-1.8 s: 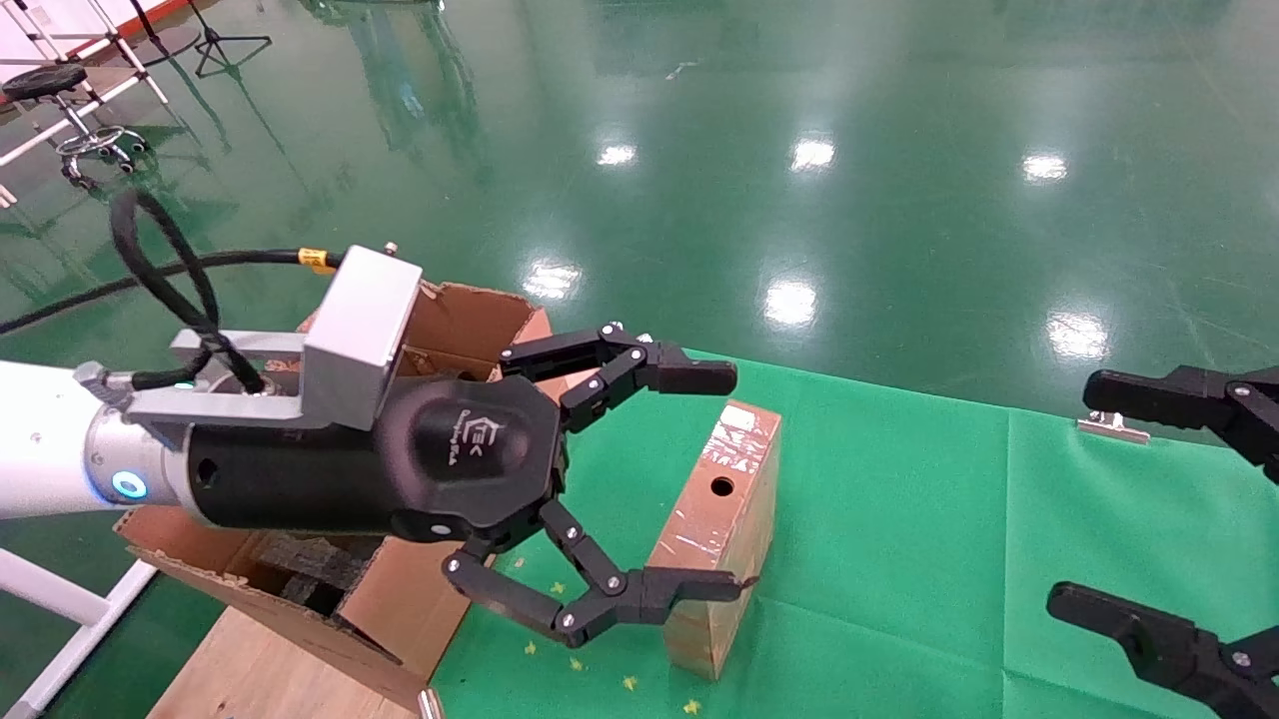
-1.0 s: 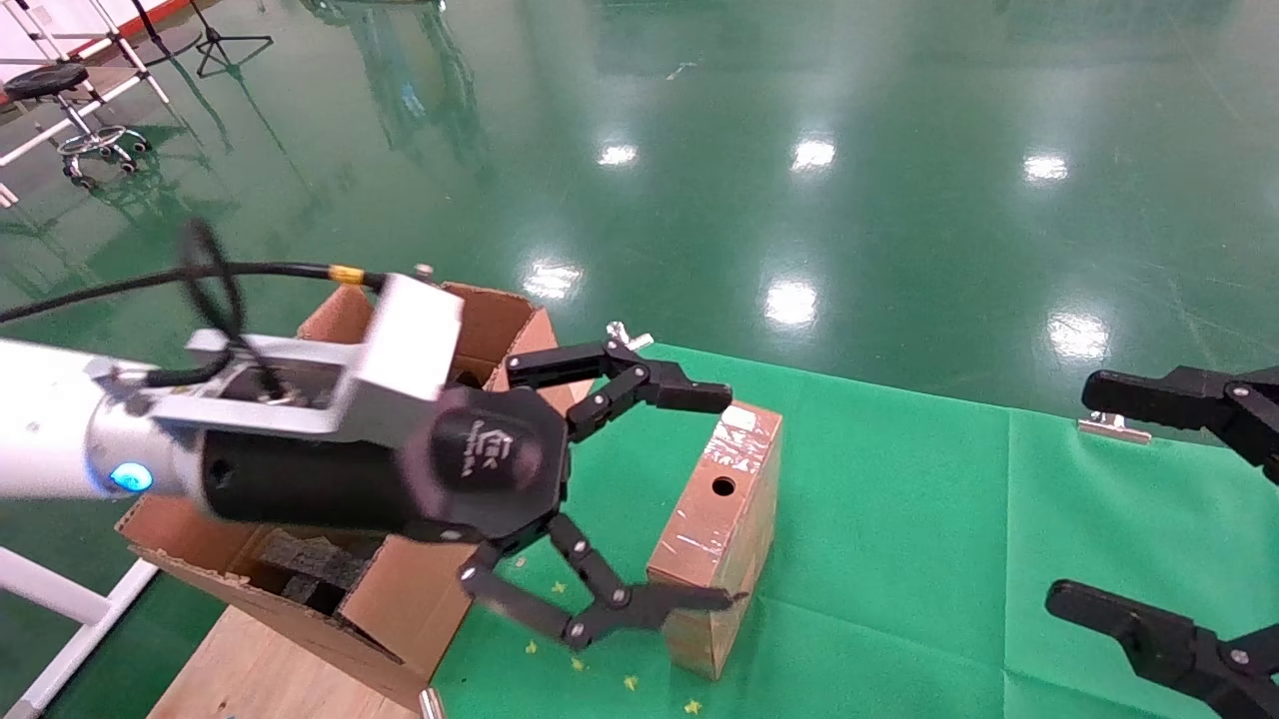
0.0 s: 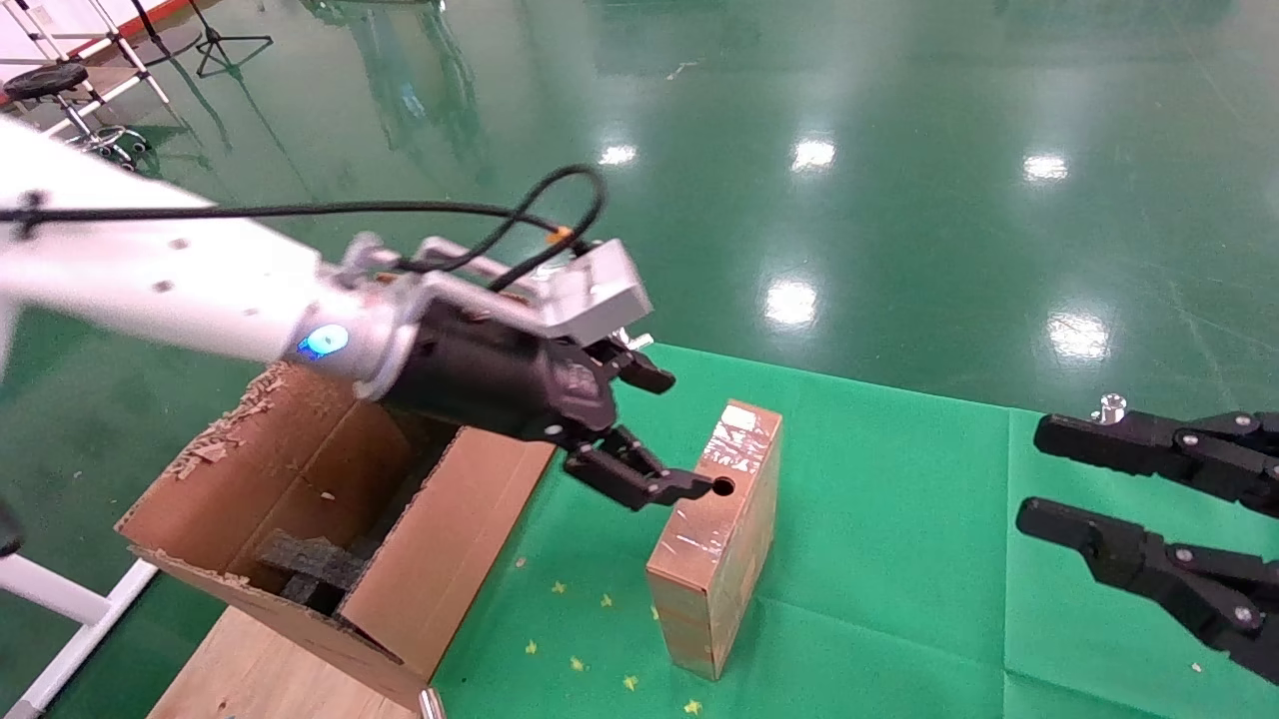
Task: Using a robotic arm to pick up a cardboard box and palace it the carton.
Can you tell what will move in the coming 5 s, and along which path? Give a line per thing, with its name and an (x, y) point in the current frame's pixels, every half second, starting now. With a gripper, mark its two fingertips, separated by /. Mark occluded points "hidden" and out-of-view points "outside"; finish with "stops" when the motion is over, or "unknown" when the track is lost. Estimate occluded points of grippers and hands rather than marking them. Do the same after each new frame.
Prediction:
small cardboard box: (715, 539) (715, 539) (715, 539) (715, 539) (710, 537) (686, 481) (552, 238) (335, 251) (277, 403) (296, 444) (314, 467)
robot's left gripper: (708, 494)/(687, 404) (759, 488)/(717, 412) (768, 533)/(725, 455) (763, 543)/(722, 464) (764, 539)/(726, 468) (761, 481)/(738, 438) (554, 170)/(538, 150) (336, 238)/(319, 222) (298, 353)/(281, 343) (308, 396)/(293, 387) (322, 427)/(308, 419)
robot's right gripper: (1237, 585)/(1252, 486) (1228, 544)/(1233, 515) (1229, 534)/(1230, 524) (1229, 535)/(1231, 522) (1229, 554)/(1238, 506) (1251, 614)/(1272, 469) outside stops

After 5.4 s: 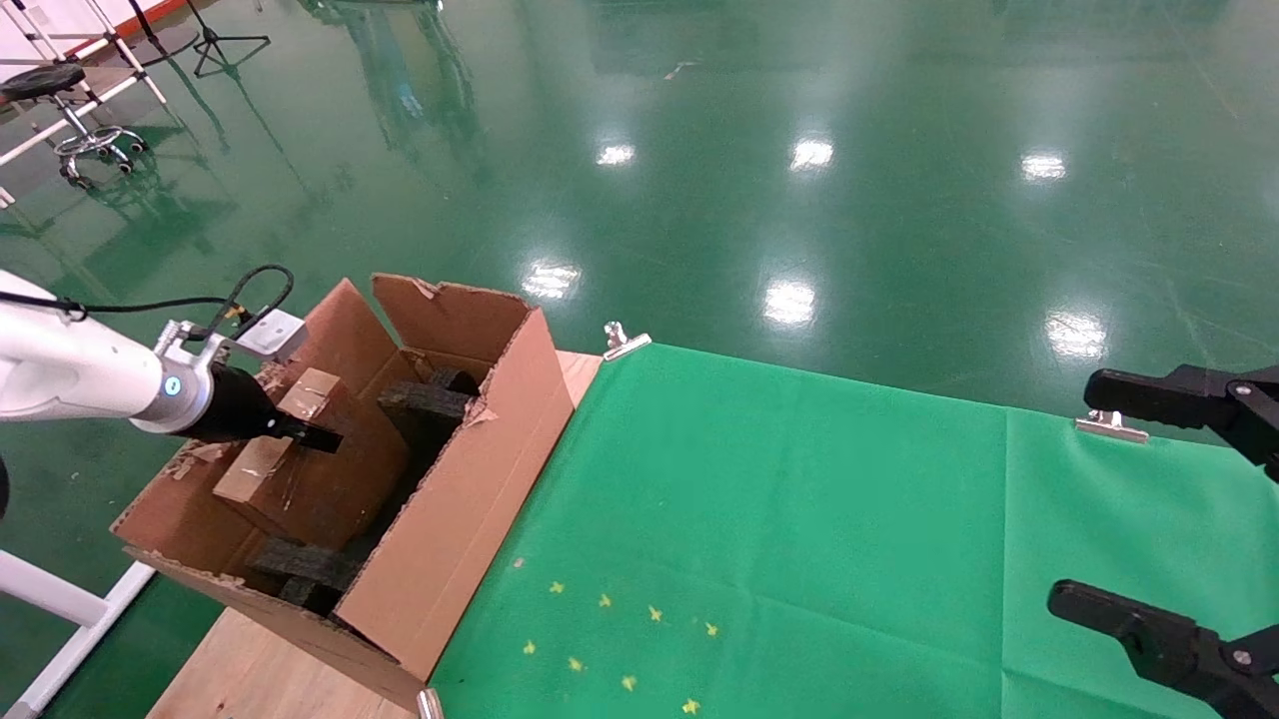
small cardboard box: (320, 471) (387, 517) (396, 529) stops
robot's left gripper: (322, 427)/(307, 418) (332, 422)/(307, 407) (369, 349)/(326, 323) (426, 327)/(379, 293) (527, 321)/(486, 277) (617, 344)/(584, 280) (695, 431)/(676, 321) (730, 589)/(733, 405) (729, 582)/(731, 401) (728, 570)/(728, 395) (728, 566)/(728, 393)

